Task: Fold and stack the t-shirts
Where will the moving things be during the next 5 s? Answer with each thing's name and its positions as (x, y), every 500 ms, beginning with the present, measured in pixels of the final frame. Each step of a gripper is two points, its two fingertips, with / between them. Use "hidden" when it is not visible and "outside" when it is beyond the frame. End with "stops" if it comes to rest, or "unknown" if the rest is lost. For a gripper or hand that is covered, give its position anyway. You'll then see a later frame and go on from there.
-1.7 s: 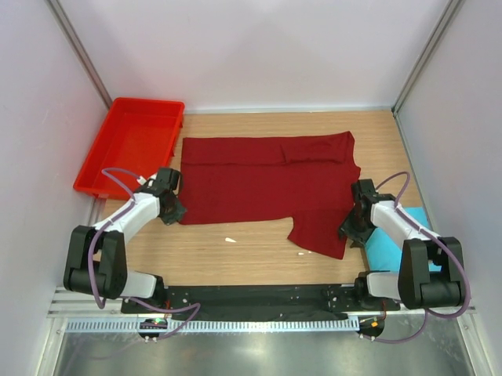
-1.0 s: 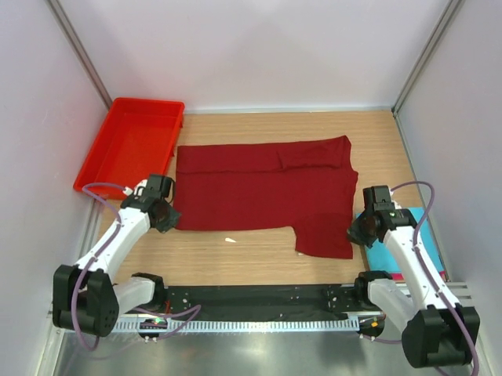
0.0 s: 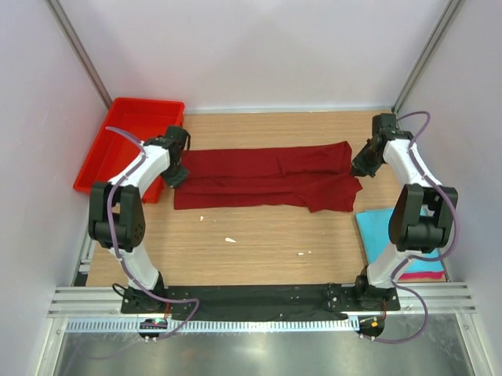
robot's left gripper: (176, 187)/(176, 187) (174, 182)/(174, 182) (175, 181)/(175, 181) (174, 181)/(174, 181) (169, 183)/(180, 176) (193, 169)/(206, 163) (233, 196)/(240, 193) (232, 196)/(238, 194) (225, 197)/(231, 194) (215, 198)/(222, 196) (213, 198)/(219, 195)
robot's right gripper: (353, 175)/(353, 175) (346, 168)/(346, 168) (343, 165)/(343, 165) (342, 161)/(342, 161) (340, 159)/(341, 159) (338, 159)/(354, 170) (341, 177)/(345, 181) (340, 175)/(345, 179) (340, 172)/(343, 174) (343, 165)/(343, 165) (332, 143)/(332, 143)

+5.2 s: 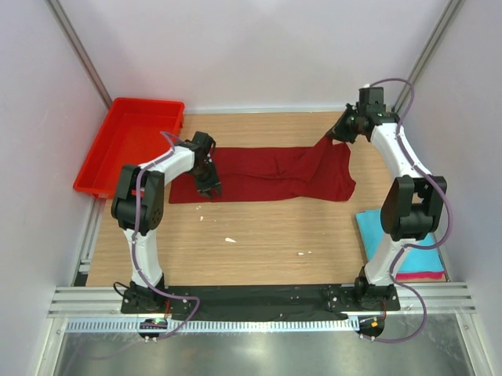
robot's left gripper: (213, 198)/(219, 195) (213, 198)/(219, 195) (213, 198)/(219, 195) (212, 198)/(219, 195) (210, 196)/(217, 194) (208, 196)/(215, 194) (206, 200)/(212, 198) (206, 203)/(212, 201) (189, 181)/(194, 180) (173, 201)/(176, 200) (170, 213)/(173, 212)
robot's right gripper: (327, 135)/(327, 135) (318, 137)/(318, 137) (318, 130)/(318, 130) (319, 131)/(333, 139) (335, 183)/(349, 188) (336, 185)/(345, 187) (344, 195)/(345, 195) (353, 188)/(356, 189) (345, 180)/(355, 183) (335, 187)/(342, 190) (338, 187)/(349, 192)

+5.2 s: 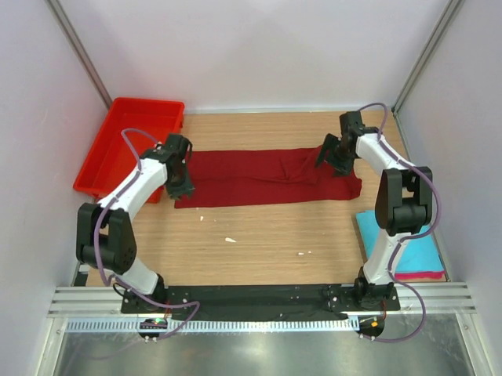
robot's left gripper: (183, 199)/(189, 197) (263, 188)/(268, 188) (287, 189)/(290, 188) (286, 180)/(289, 179) (283, 173)/(285, 172) (282, 176)/(284, 175) (277, 171)/(281, 171) (272, 179)/(278, 178) (277, 189)/(284, 187) (289, 196)/(296, 195) (295, 191)/(296, 191)
robot's right gripper: (317, 167)/(333, 176) (310, 172)/(317, 178) (316, 181)/(323, 191) (314, 175)/(320, 184) (311, 177)/(316, 184) (311, 180)/(312, 181) (310, 184)/(310, 184) (294, 188)/(298, 197) (329, 168)/(338, 174) (336, 188)/(346, 193) (336, 189)/(346, 194)

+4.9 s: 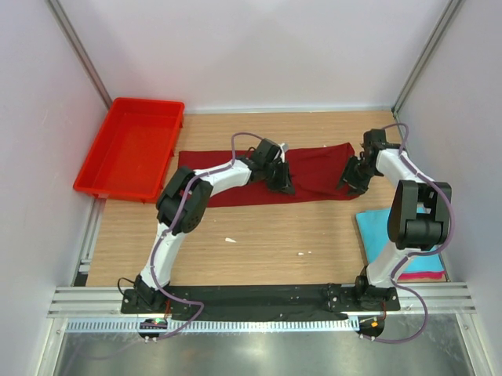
robot's left gripper: (293, 193)/(295, 193) (296, 190)/(297, 190) (294, 177)/(294, 177) (291, 173)/(291, 173) (291, 174)/(292, 174) (292, 175)/(293, 175) (295, 176)/(295, 176) (297, 175)/(297, 175) (297, 175)/(297, 175) (299, 171)/(299, 171) (294, 162)/(295, 161)
robot's right gripper: (337, 189)/(346, 194) (334, 190)/(343, 195) (327, 169)/(332, 173) (332, 174)/(337, 178) (326, 183)/(332, 189) (325, 183)/(327, 184) (324, 161)/(325, 162) (326, 156)/(332, 163) (321, 162)/(327, 167) (321, 160)/(321, 160) (316, 150)/(316, 152)

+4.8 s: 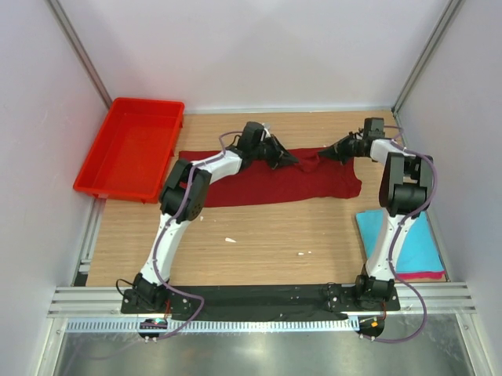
robot's left gripper: (298, 162)/(298, 161) (289, 169)/(293, 164) (289, 174)/(292, 170) (289, 174)/(292, 170) (289, 174)/(292, 171) (288, 175)/(292, 171) (290, 173)/(290, 173) (289, 175)/(289, 175) (290, 189)/(290, 189) (290, 198)/(290, 197) (286, 189)/(291, 185)
robot's right gripper: (318, 153)/(318, 153) (319, 134)/(324, 144) (320, 149)/(326, 154) (315, 154)/(321, 160) (314, 149)/(318, 154) (314, 151)/(316, 154) (319, 149)/(319, 149) (333, 160)/(333, 160) (337, 178)/(337, 178) (340, 189)/(340, 189) (338, 174)/(346, 181)

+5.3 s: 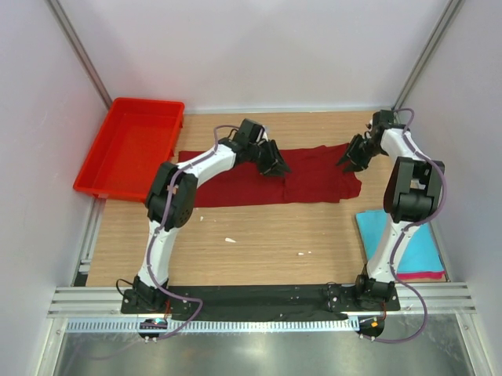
robot's left gripper: (286, 176)/(291, 172) (284, 181)/(289, 178) (287, 180)/(288, 179) (287, 178)/(287, 178) (284, 178)/(286, 176) (285, 179)/(286, 178) (285, 179)/(285, 179) (275, 182)/(279, 180) (232, 192)/(238, 192) (233, 200)/(239, 200) (292, 221)/(300, 219)
robot's right gripper: (337, 165)/(343, 170) (334, 168)/(340, 173) (334, 167)/(337, 169) (333, 160)/(333, 160) (330, 165)/(333, 169) (331, 165)/(333, 166) (333, 159)/(333, 160) (341, 165)/(349, 171) (333, 187)/(342, 196) (329, 153)/(340, 160) (328, 147)/(345, 153)

